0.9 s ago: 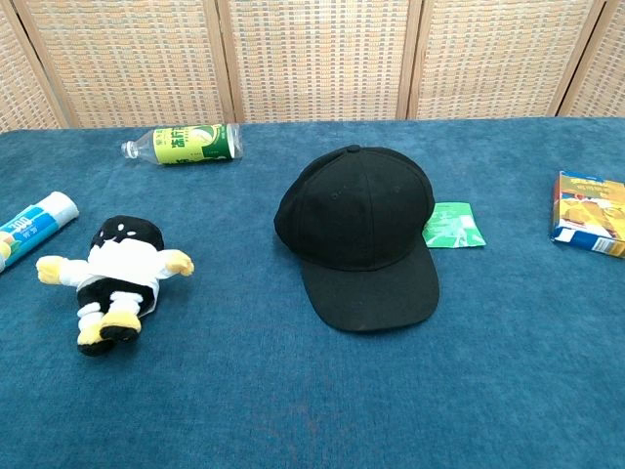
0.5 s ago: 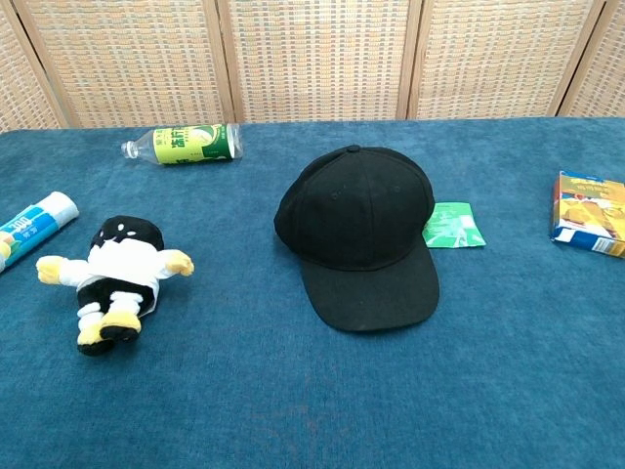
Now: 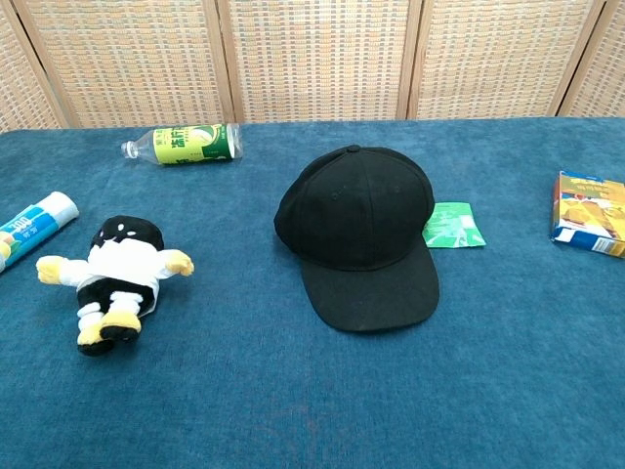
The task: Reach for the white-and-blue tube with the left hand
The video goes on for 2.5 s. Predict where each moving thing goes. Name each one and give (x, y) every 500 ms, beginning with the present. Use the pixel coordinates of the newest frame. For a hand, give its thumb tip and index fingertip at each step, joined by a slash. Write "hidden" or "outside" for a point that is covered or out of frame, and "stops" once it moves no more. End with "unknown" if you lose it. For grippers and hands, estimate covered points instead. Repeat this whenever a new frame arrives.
left robot hand: outside outside outside (36, 269)/(52, 235) (48, 280)/(60, 250) (49, 269)/(59, 256)

